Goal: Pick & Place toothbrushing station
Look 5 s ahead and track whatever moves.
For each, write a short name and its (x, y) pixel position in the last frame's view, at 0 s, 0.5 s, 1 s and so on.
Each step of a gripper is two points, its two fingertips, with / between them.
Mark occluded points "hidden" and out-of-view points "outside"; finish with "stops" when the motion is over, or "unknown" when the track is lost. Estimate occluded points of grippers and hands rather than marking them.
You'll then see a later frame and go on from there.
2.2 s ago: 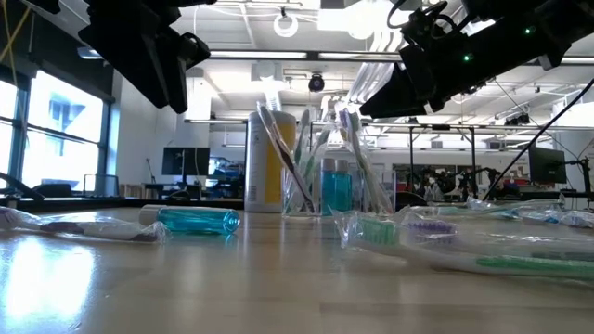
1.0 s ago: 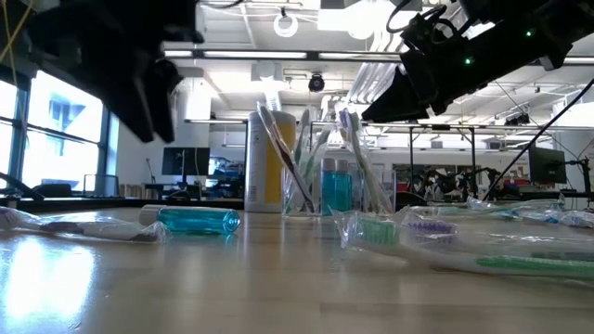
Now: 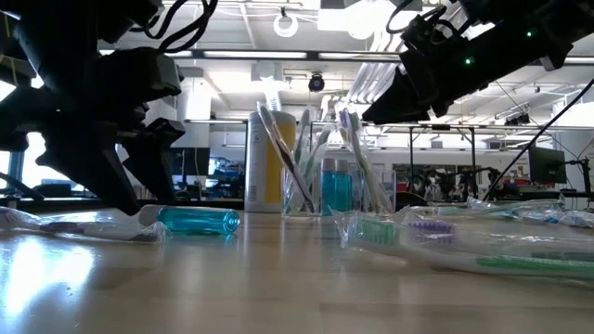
small blue mouthwash bottle: (189, 219) (189, 219) (189, 219) (189, 219) (193, 219) (199, 218) (201, 218) (211, 212) (239, 174) (278, 113) (300, 117)
robot's left gripper: (170, 202)/(135, 210) (165, 206)/(129, 214) (175, 209)/(143, 221) (167, 217)/(137, 229) (181, 221)/(150, 235) (172, 230)/(153, 238) (172, 226)/(160, 231) (182, 220)/(171, 226) (217, 162)/(204, 170) (262, 91)/(250, 103) (300, 79)/(290, 93)
robot's right gripper: (363, 118)/(373, 122) (363, 118)/(373, 122) (363, 118)/(373, 122) (362, 117)/(373, 122) (362, 117)/(373, 122) (362, 117)/(372, 122) (362, 117)/(371, 123) (363, 91)/(359, 108) (376, 77)/(362, 105) (357, 87)/(344, 118) (338, 82)/(323, 119)

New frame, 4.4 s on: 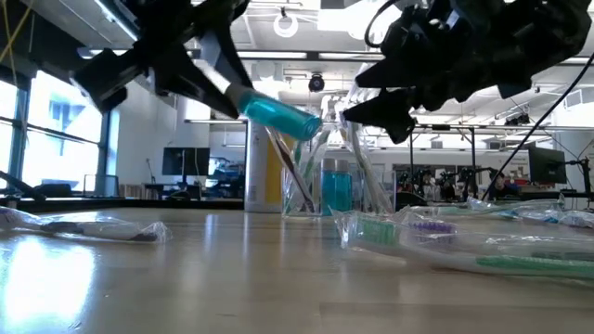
small blue mouthwash bottle: (274, 112) (296, 116) (318, 120) (328, 119) (329, 116) (330, 104) (331, 93) (331, 66) (330, 52) stops
robot's left gripper: (255, 99)/(242, 111) (290, 76)/(279, 90) (301, 104)/(289, 117) (312, 89)/(301, 102) (311, 95)/(301, 107) (311, 88)/(291, 115) (275, 73)/(258, 67) (297, 65)/(294, 49) (301, 60)/(299, 40) (333, 63)/(334, 42) (340, 60)/(341, 45)
robot's right gripper: (356, 85)/(345, 115) (348, 74)/(329, 112) (328, 89)/(316, 124) (332, 103)/(321, 136) (328, 122)/(325, 128) (327, 123)/(324, 128) (319, 123)/(319, 125) (323, 84)/(324, 85) (320, 68)/(321, 69) stops

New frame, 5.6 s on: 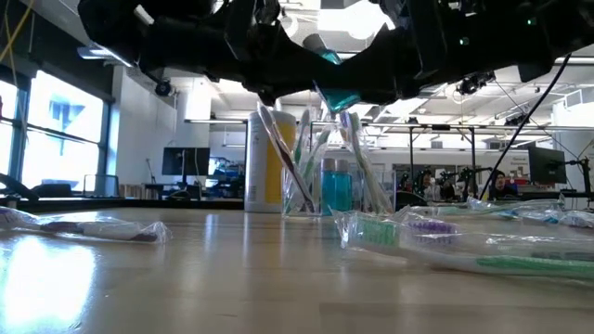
small blue mouthwash bottle: (332, 74) (277, 108) (313, 116) (328, 106) (334, 102) (337, 100) (338, 98) (337, 98) (340, 108) (347, 127) (348, 137)
robot's left gripper: (331, 82)/(332, 77) (283, 116)/(281, 113) (319, 123)/(319, 121) (332, 116)/(332, 114) (340, 109)/(340, 106) (342, 107)/(342, 105) (342, 106)/(343, 103) (342, 106)/(343, 104) (341, 109)/(343, 102) (274, 144)/(272, 145) (258, 138)/(255, 137)
robot's right gripper: (321, 88)/(322, 95) (338, 85)/(339, 94) (333, 67)/(332, 81) (333, 63)/(330, 79) (332, 66)/(329, 83) (329, 57)/(324, 73) (330, 61)/(325, 73) (329, 67)/(326, 73) (330, 77)/(328, 83) (334, 103)/(337, 104) (334, 110)/(339, 110)

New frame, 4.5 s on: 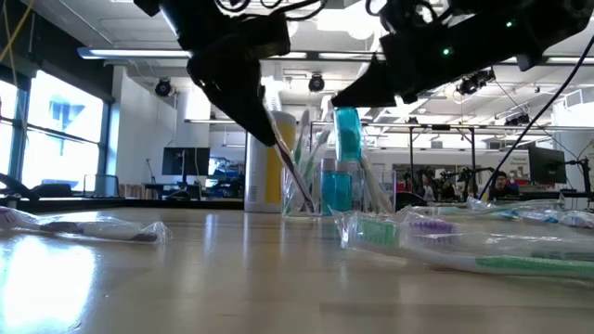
small blue mouthwash bottle: (347, 127) (348, 137) (348, 147) (346, 166) (344, 186) stops
robot's left gripper: (274, 144)/(272, 145) (258, 138)/(255, 137) (253, 140)/(251, 139) (255, 139)/(253, 138) (246, 144)/(243, 143) (235, 144)/(228, 141) (217, 163)/(205, 160) (217, 164)/(203, 161) (212, 172)/(195, 171) (207, 177)/(189, 175) (201, 189)/(181, 187)
robot's right gripper: (334, 103)/(337, 104) (334, 110)/(339, 110) (335, 131)/(340, 131) (331, 135)/(340, 137) (339, 92)/(348, 98) (439, 128)/(439, 142) (537, 106)/(512, 140) outside outside outside (584, 211)/outside

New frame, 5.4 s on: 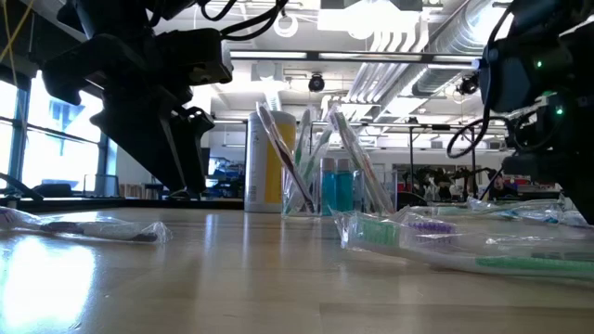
wrapped dark-handled toothbrush: (577, 220) (573, 214) (544, 183) (511, 155) (457, 135) (403, 116) (368, 117) (361, 149) (361, 160) stops
robot's left gripper: (199, 190)/(179, 188) (199, 190)/(178, 187) (199, 190)/(177, 188) (201, 189)/(180, 186) (202, 189)/(180, 186) (197, 192)/(174, 192) (203, 194)/(182, 193) (206, 193)/(185, 191) (206, 193)/(185, 191) (203, 194)/(183, 191) (162, 140)/(146, 123)
robot's right gripper: outside (592, 236)/outside (581, 227)/(582, 227) (465, 127)/(466, 127) (396, 65)/(396, 65) (351, 79)/(352, 79) (363, 108)/(364, 108) (353, 139)/(354, 140) (350, 144)/(356, 146) (363, 116)/(382, 117) (374, 75)/(390, 76)

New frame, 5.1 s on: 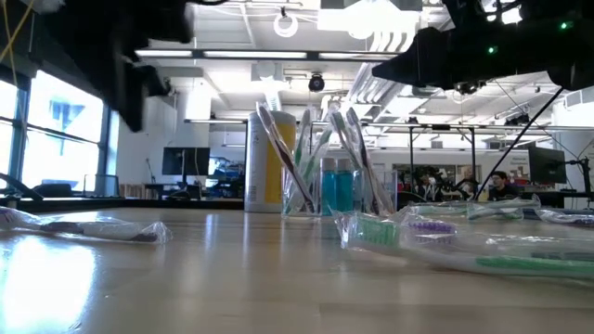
wrapped black and white toothbrush: (76, 226) (76, 226) (76, 226) (116, 183) (157, 139) (243, 7) (344, 70) (382, 85) (373, 99) (362, 119) (347, 116)
robot's left gripper: (133, 129)/(112, 107) (36, 169)/outside (34, 223)/outside (29, 235)/outside (65, 205)/(63, 206) (206, 40)/(205, 40) (297, 61)/(296, 62) (312, 51)/(311, 52) (310, 53)/(309, 54) (305, 61)/(304, 62) (283, 38)/(275, 51)
robot's right gripper: (373, 72)/(388, 74) (370, 68)/(383, 72) (366, 66)/(377, 73) (365, 64)/(376, 71) (404, 14)/(372, 36) (366, 55)/(355, 95) (363, 43)/(347, 87) (338, 61)/(323, 99) (325, 77)/(315, 95) (320, 96)/(319, 97) (316, 105)/(316, 106)

